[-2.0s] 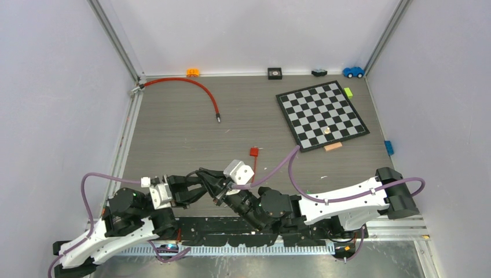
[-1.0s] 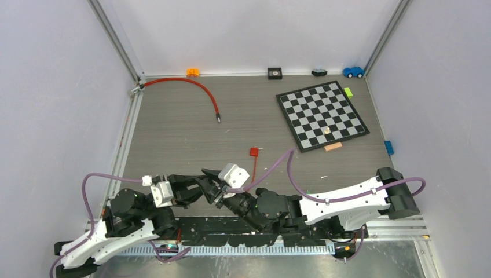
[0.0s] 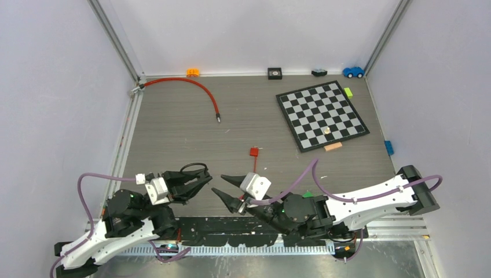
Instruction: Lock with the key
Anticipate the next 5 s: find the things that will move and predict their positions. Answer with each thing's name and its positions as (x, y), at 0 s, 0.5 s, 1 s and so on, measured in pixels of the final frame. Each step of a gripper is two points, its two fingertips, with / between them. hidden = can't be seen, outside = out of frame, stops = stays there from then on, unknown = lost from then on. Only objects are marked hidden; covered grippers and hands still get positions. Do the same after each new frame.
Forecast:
black cable padlock: (196, 170) (172, 158) (162, 156) (158, 159) (159, 160) (160, 162) (163, 163) (168, 170) stops
small silver keys: hidden (196, 173) (194, 173) (192, 176) (193, 177) (192, 180) (193, 180) (200, 188) stops
robot's left gripper: (209, 169)/(211, 174) (195, 160)/(197, 165) (190, 159)/(191, 164) (187, 161)/(189, 167) (188, 162)/(189, 168) (189, 164)/(190, 170) (192, 166)/(193, 173) (197, 172)/(197, 179) stops
robot's right gripper: (213, 188)/(220, 176) (214, 196)/(223, 180) (201, 194)/(208, 178) (189, 187)/(195, 176) (185, 182)/(191, 172) (184, 181)/(189, 172) (186, 178)/(188, 174) (192, 187)/(194, 182) (195, 199)/(199, 184) (196, 200)/(201, 183) (194, 197)/(197, 185)

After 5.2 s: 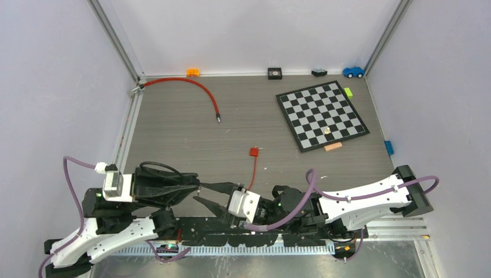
black cable padlock: (170, 171) (170, 171) (170, 169) (170, 168) (173, 174) (176, 179) (176, 183) stops
small silver keys: (199, 190) (201, 190) (200, 188) (201, 187) (203, 192) (204, 198) (204, 202) hidden hidden hidden hidden
robot's left gripper: (198, 175)/(198, 181) (198, 176)/(198, 182) (197, 175)/(197, 181) (199, 173)/(199, 179) (203, 182)/(202, 189) (203, 187)/(202, 195) (203, 190)/(202, 197) stops
robot's right gripper: (193, 196)/(197, 185) (192, 193)/(196, 184) (194, 186)/(194, 185) (195, 183)/(195, 183) (198, 192)/(198, 192) (203, 207)/(202, 194) (207, 201)/(208, 188) (208, 199)/(208, 184) (204, 203)/(203, 188) (200, 204)/(199, 196) (199, 198)/(199, 198)

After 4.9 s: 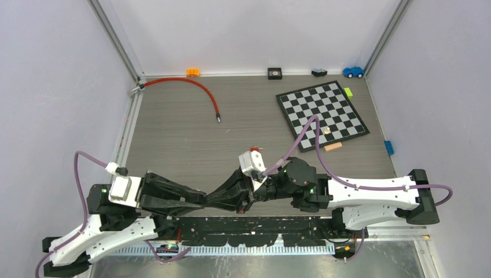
black cable padlock: (180, 187) (178, 170) (176, 154) (182, 154) (189, 156) (192, 160) (191, 169) (177, 168) (160, 167) (165, 173) (171, 178)
small silver keys: hidden hidden hidden hidden hidden hidden hidden (206, 178) (191, 173) (195, 183) (200, 191)
robot's left gripper: (206, 194)/(205, 201) (203, 169)/(203, 176) (202, 161)/(203, 167) (206, 163)/(207, 169) (208, 166)/(209, 172) (209, 168)/(210, 173) (211, 171)/(213, 177) (185, 162)/(187, 167) (178, 161)/(179, 167) (194, 174)/(195, 181) (194, 179)/(194, 186)
robot's right gripper: (199, 200)/(199, 200) (198, 178)/(198, 178) (196, 170)/(196, 170) (199, 176)/(199, 176) (199, 180)/(199, 180) (201, 182)/(201, 182) (213, 183)/(213, 183) (227, 178)/(227, 178) (220, 189)/(224, 177) (204, 190)/(209, 166) (198, 199)/(199, 177)

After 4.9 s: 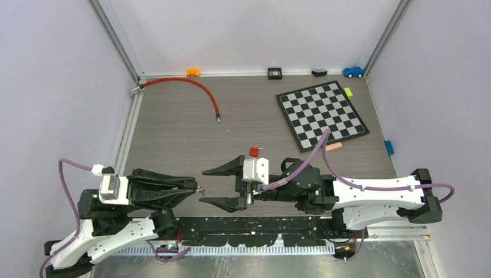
black cable padlock: (170, 177) (171, 178) (170, 176) (172, 172) (178, 174) (185, 180) (182, 180) (167, 169) (177, 141) (221, 131) (255, 123)
small silver keys: (200, 190) (201, 191) (199, 185) hidden hidden hidden hidden hidden hidden (271, 154) (271, 152)
robot's left gripper: (195, 179)/(195, 186) (196, 180)/(196, 188) (196, 178)/(196, 186) (197, 170)/(198, 176) (203, 173)/(205, 179) (208, 180)/(209, 186) (212, 188)/(211, 195) (186, 172)/(187, 179) (201, 144)/(205, 146) (227, 145)/(231, 146) (255, 136)/(258, 138)
robot's right gripper: (199, 198)/(202, 173) (196, 198)/(197, 179) (194, 184)/(194, 184) (196, 175)/(196, 175) (203, 181)/(203, 181) (206, 192)/(206, 192) (210, 202)/(210, 201) (217, 227)/(217, 227) (234, 166)/(234, 166) (267, 147)/(268, 147) (269, 144)/(281, 143)

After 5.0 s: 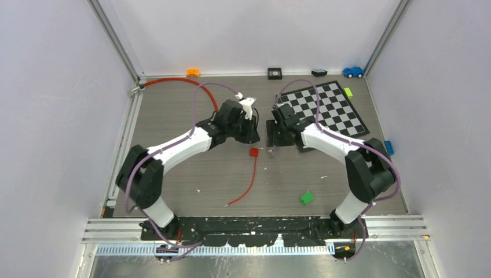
black cable padlock: (255, 123) (267, 128) (278, 132) stops
red cable padlock: (250, 175) (250, 175) (250, 175) (250, 175) (249, 176) (242, 180) (241, 174) (242, 165) (245, 166) (260, 170) (267, 203)
robot's left gripper: (254, 137)/(258, 138) (263, 134)/(271, 136) (243, 139)/(261, 143) (244, 149)/(261, 153) (246, 151)/(256, 154) (247, 154)/(252, 155) (241, 145)/(247, 145) (230, 143)/(235, 141) (223, 148)/(234, 142) (208, 148)/(219, 160) (229, 174)/(231, 195)
robot's right gripper: (269, 144)/(281, 144) (292, 147)/(307, 149) (300, 155)/(315, 158) (299, 160)/(314, 163) (299, 161)/(313, 164) (298, 164)/(311, 166) (276, 162)/(285, 160) (242, 169)/(252, 162) (243, 163)/(243, 163) (257, 169)/(258, 169) (264, 202)/(264, 201)

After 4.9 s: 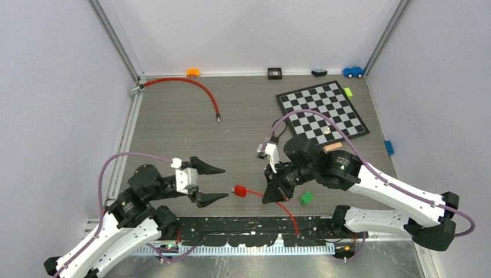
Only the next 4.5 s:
red cable padlock: (266, 203) (268, 206) (268, 205) (267, 204) (267, 204) (266, 200) (264, 193) (261, 186) (259, 187) (256, 187)
robot's left gripper: (225, 171)/(229, 192) (236, 180)/(235, 201) (242, 183)/(241, 200) (244, 190)/(242, 202) (242, 192)/(239, 206) (243, 193)/(241, 204) (242, 198)/(242, 201) (242, 188)/(242, 192) (237, 190)/(237, 194) (234, 189)/(234, 193)
robot's right gripper: (264, 200)/(264, 200) (265, 204)/(265, 204) (263, 202)/(263, 202) (262, 202)/(262, 202) (262, 202)/(262, 202) (261, 201)/(261, 201) (261, 200)/(262, 200) (266, 190)/(271, 180) (276, 192)/(281, 180) (277, 195)/(281, 186)

